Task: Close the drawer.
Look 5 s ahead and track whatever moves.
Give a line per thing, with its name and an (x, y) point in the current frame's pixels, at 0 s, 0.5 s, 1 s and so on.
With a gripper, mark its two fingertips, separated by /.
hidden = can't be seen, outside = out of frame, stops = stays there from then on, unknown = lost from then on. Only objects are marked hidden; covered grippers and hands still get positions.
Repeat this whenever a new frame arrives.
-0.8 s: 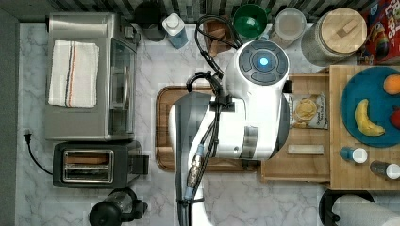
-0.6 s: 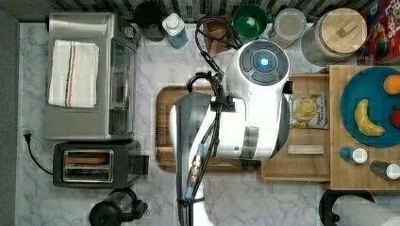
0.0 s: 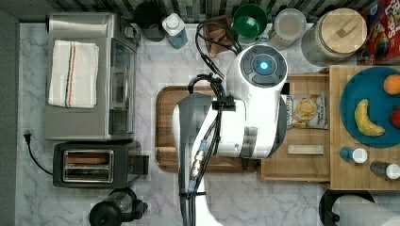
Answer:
wooden drawer with black handle: (295, 127) (295, 127) (295, 127) (295, 127) (295, 127) (296, 127) (303, 127) (317, 127) (330, 127) (341, 127) (350, 127)
gripper: (233, 105)/(226, 98) (232, 107)/(208, 95) (220, 115)/(202, 110) (199, 111)/(193, 111) (197, 119)/(192, 119) (222, 132)/(217, 133) (247, 136)/(242, 136) (255, 127)/(250, 127) (273, 124)/(268, 125) (301, 121)/(296, 122) (307, 121)/(302, 122)

